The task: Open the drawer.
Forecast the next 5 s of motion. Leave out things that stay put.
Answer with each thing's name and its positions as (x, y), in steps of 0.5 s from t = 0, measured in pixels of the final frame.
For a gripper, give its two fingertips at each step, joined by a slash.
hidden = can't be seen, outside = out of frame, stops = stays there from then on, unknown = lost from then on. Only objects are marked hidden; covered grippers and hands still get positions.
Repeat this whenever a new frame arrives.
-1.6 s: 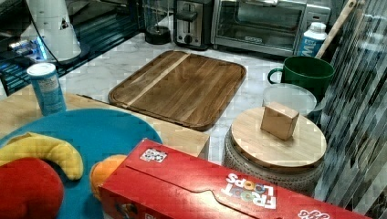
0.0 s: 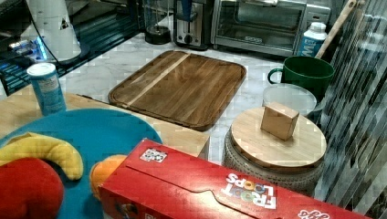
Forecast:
wooden drawer with black handle: (114, 144) (114, 144) (114, 144) (114, 144) (114, 144) (114, 144) (114, 144) (114, 144) (117, 140) (125, 131) (133, 122)
robot gripper: (186, 16)/(210, 6) (160, 47)/(187, 37) (143, 71)/(171, 59) (140, 84)/(168, 72) (135, 102)/(162, 92) (129, 120)/(157, 111) (126, 123)/(155, 113) (124, 122)/(155, 111) (130, 116)/(160, 106) (149, 104)/(172, 96) (168, 91)/(184, 86)

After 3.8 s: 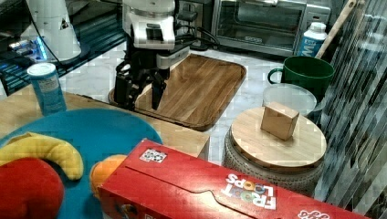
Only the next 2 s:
wooden drawer with black handle: (114, 144) (122, 135) (130, 126) (138, 116) (148, 107)
robot gripper: (123, 121)/(155, 109) (142, 109)/(167, 100) (161, 96)/(180, 90) (173, 87)/(189, 82) (182, 80)/(196, 77)

